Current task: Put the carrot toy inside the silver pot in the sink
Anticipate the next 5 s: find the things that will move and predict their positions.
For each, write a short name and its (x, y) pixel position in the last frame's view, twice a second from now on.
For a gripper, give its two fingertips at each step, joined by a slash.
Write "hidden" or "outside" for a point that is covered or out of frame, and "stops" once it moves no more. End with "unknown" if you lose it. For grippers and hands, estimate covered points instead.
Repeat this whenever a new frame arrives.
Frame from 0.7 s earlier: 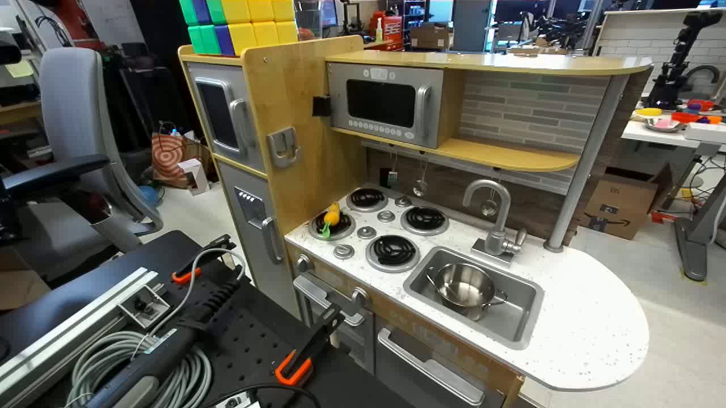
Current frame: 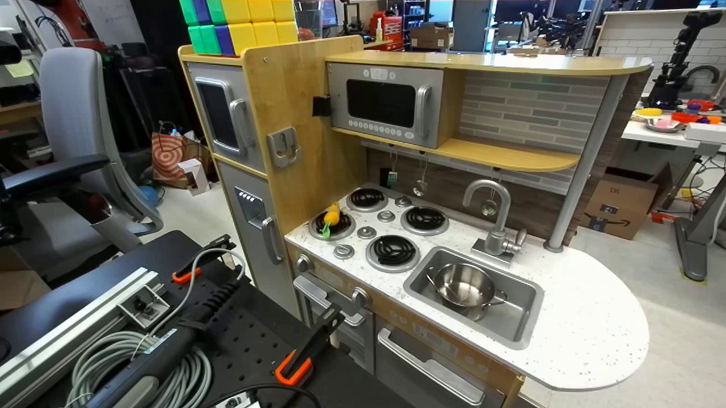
gripper: outside (347, 96)/(309, 126) (361, 147)/(323, 174) (421, 103)/(362, 140) (424, 90)/(367, 124) (328, 134)/(281, 152) (273, 164)/(224, 174) (282, 171)/(232, 179) (315, 212)/(272, 220) (334, 210)/(298, 216) (345, 214)/(313, 223)

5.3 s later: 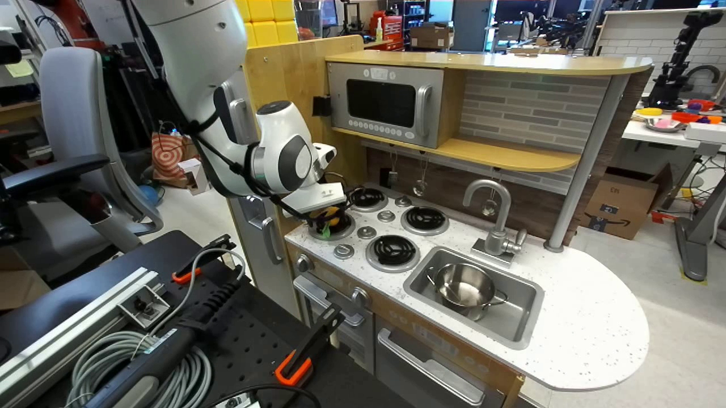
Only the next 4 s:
orange carrot toy with green leaves: (330, 220) (327, 221) (339, 219) (377, 220) (406, 224) (434, 228) (454, 236) (460, 252) (465, 263)
gripper: (343, 214)/(313, 223) (334, 220)/(318, 225) (347, 211)/(343, 212) (411, 228)/(406, 228) (498, 245)/(492, 245) (477, 228)/(471, 228) (472, 232)/(467, 233) (483, 229)/(475, 229) (484, 231)/(452, 232)

